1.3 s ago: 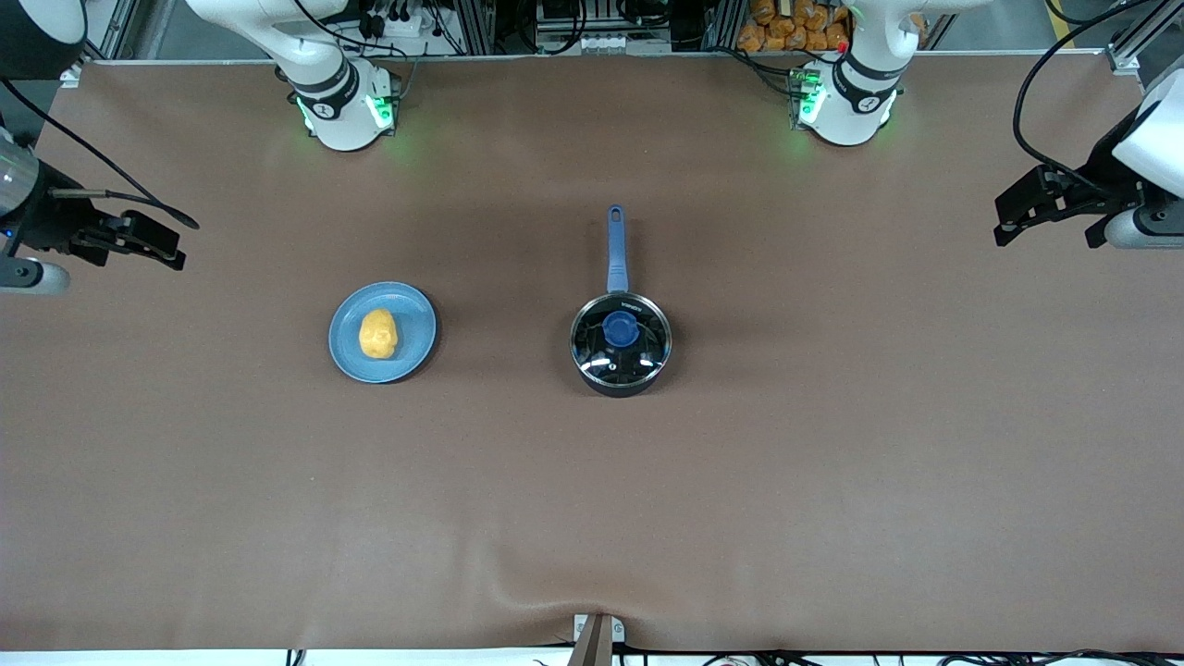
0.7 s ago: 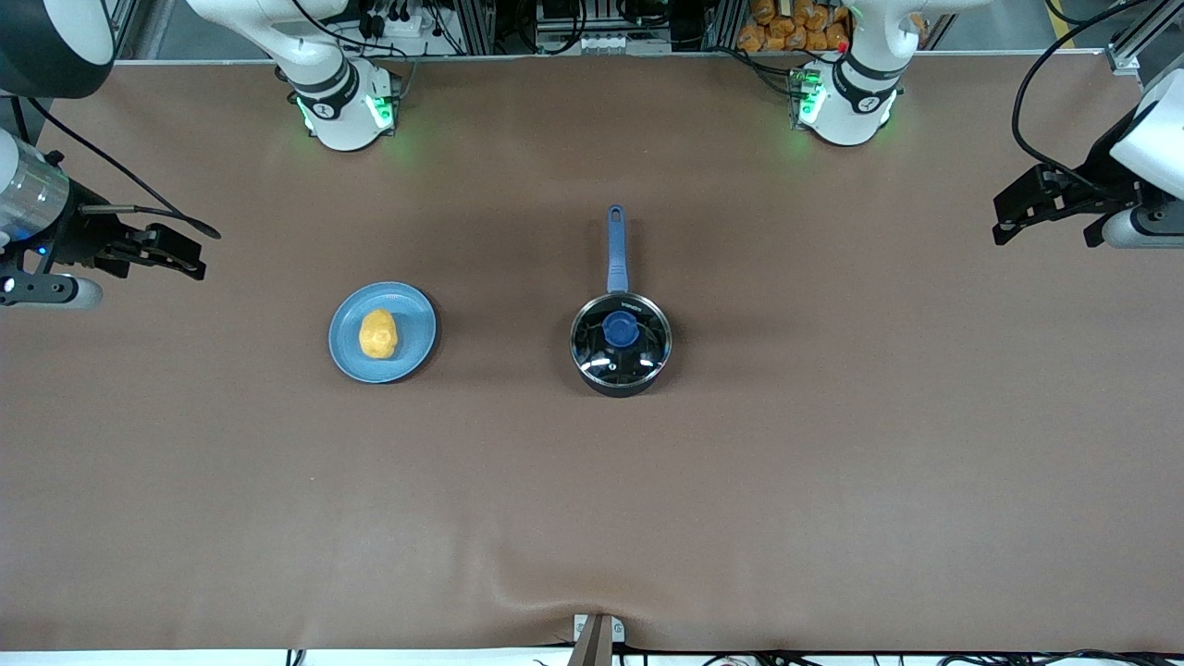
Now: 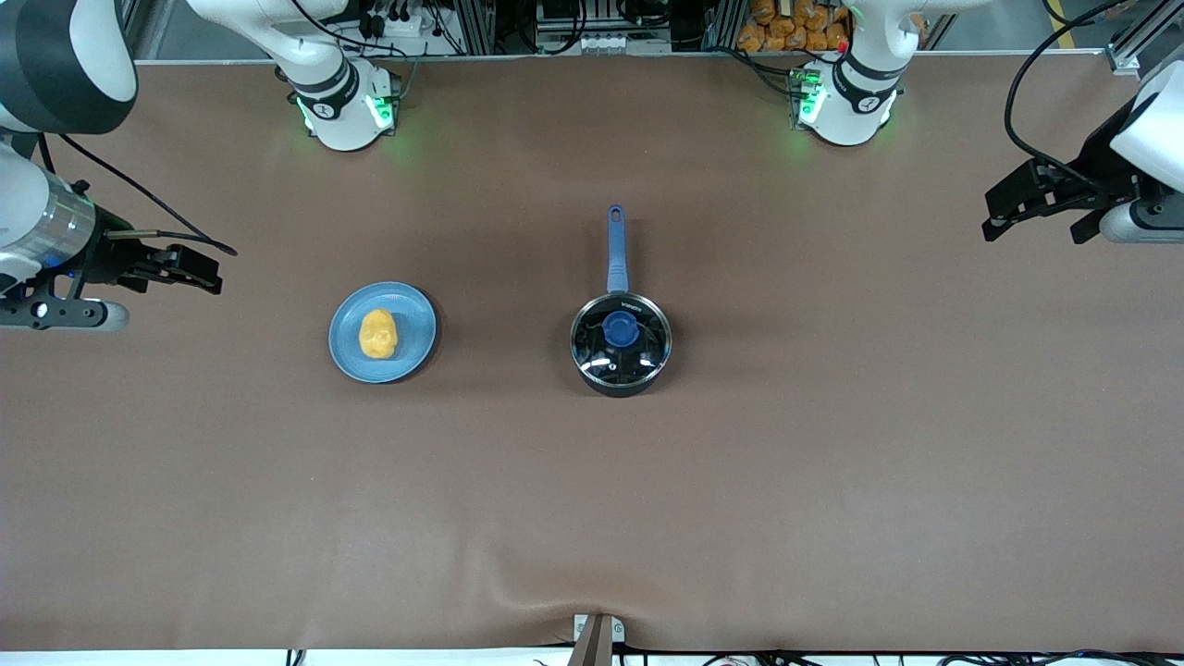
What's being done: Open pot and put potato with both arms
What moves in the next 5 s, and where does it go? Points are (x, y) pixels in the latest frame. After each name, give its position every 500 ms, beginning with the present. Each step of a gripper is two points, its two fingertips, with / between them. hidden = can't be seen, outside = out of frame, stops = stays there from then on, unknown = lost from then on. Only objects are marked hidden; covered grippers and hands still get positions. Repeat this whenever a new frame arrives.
robot's left gripper: (989, 236)/(1070, 237) (967, 263)/(1041, 258) (954, 266)/(1028, 263) (951, 265)/(1026, 263) (941, 264)/(1016, 262) (757, 304)/(824, 293) (647, 342)/(706, 331) (587, 340)/(641, 332) (581, 339)/(634, 331) (594, 333)/(646, 325) (593, 337)/(644, 329)

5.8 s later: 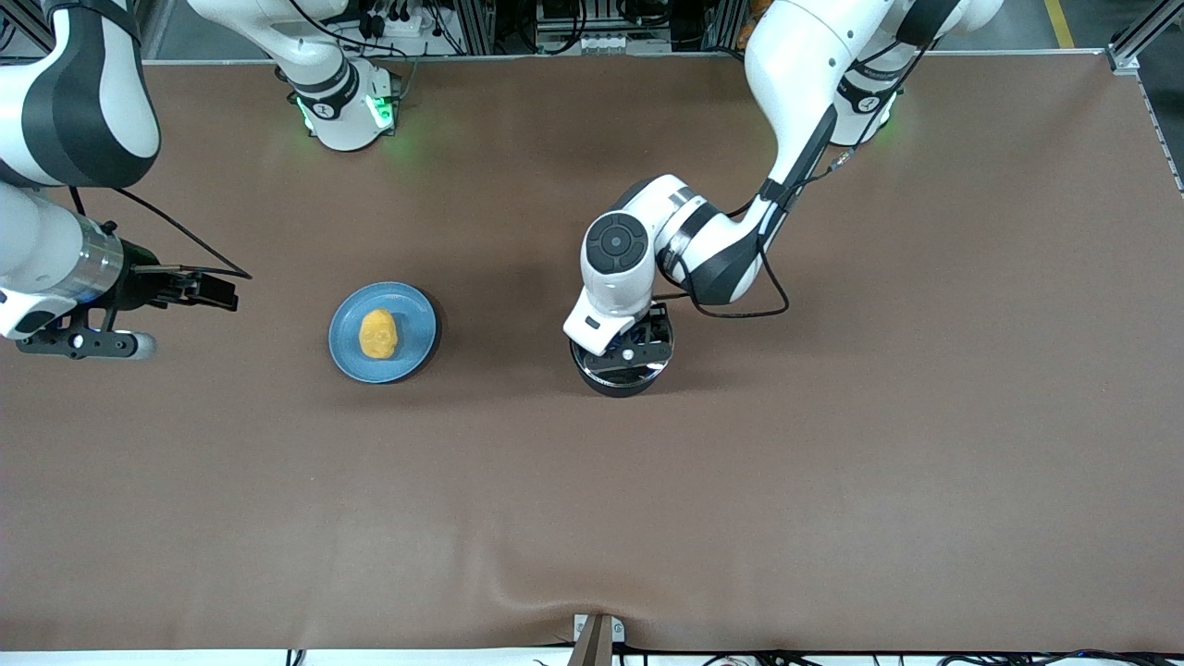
glass lid with blue knob: (620, 339) (634, 339) (700, 339) (805, 366) (864, 365) (872, 344) (855, 340) stops
yellow potato: (377, 335) (377, 335) (377, 335) (377, 335) (377, 335) (377, 335) (380, 336) (381, 343) (436, 340) (552, 337) (614, 335)
robot's left gripper: (606, 337)/(637, 332) (622, 337)/(647, 333) (692, 337)/(720, 330) (816, 375)/(844, 366) (858, 377)/(886, 370) (860, 343)/(884, 339) (845, 339)/(866, 336) (834, 347)/(869, 343) (869, 372)/(925, 365) (935, 377)/(997, 367) (932, 377)/(994, 368)
robot's right gripper: (169, 301)/(233, 303) (170, 304)/(234, 306) (210, 316)/(267, 318) (286, 325)/(338, 324) (336, 329)/(385, 326) (354, 337)/(400, 333) (360, 337)/(400, 335) (365, 345)/(397, 343) (412, 345)/(449, 345) (534, 345)/(573, 345) (598, 340)/(634, 341)

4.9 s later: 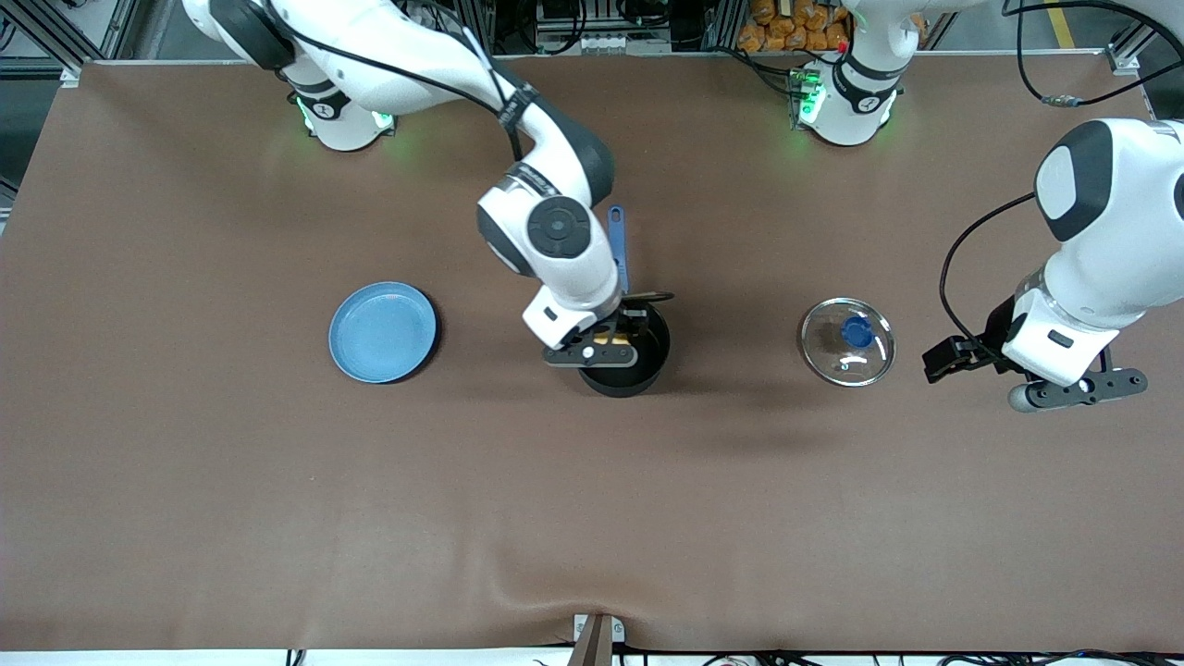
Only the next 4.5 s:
robot's left gripper: (932, 378)/(994, 368) (931, 377)/(993, 367) (932, 377)/(995, 366) (949, 384)/(1013, 373) (955, 348)/(1022, 337) (995, 283)/(1069, 272) stops
robot's right gripper: (591, 338)/(627, 338) (605, 349)/(638, 349) (608, 342)/(641, 343) (602, 342)/(651, 344) (599, 333)/(654, 337) (498, 370)/(557, 387) (352, 400)/(413, 416) (197, 381)/(265, 385) (116, 344)/(185, 344) (130, 289)/(199, 287)

